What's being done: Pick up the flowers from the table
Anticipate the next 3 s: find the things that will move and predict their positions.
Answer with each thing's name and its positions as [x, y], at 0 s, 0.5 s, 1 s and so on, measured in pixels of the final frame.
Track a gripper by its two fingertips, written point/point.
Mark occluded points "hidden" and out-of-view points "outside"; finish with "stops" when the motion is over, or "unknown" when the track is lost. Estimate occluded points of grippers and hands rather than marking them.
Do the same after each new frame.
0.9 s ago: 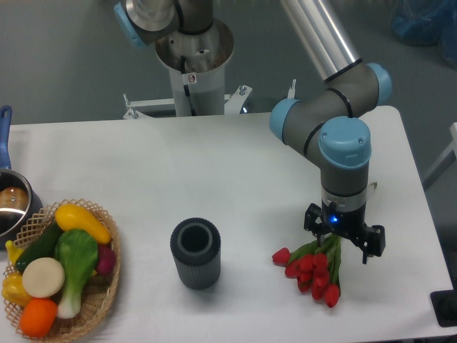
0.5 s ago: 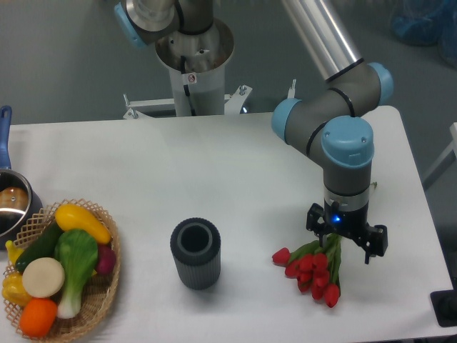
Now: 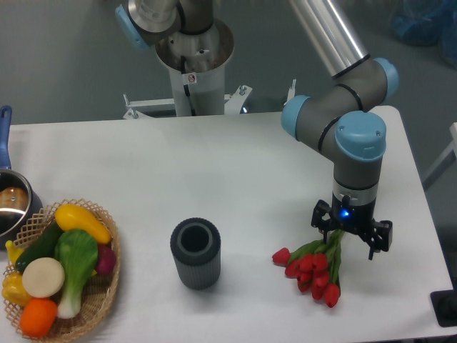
red tulip bouquet: [323, 258] [323, 258] [323, 258] [322, 257] [324, 259] [329, 266] [328, 269]
gripper: [371, 257]/[329, 242] [363, 243]/[326, 225] [346, 249]/[312, 229] [336, 251]/[316, 239] [333, 251]/[323, 245] [340, 256]/[331, 251] [342, 252]/[330, 248]

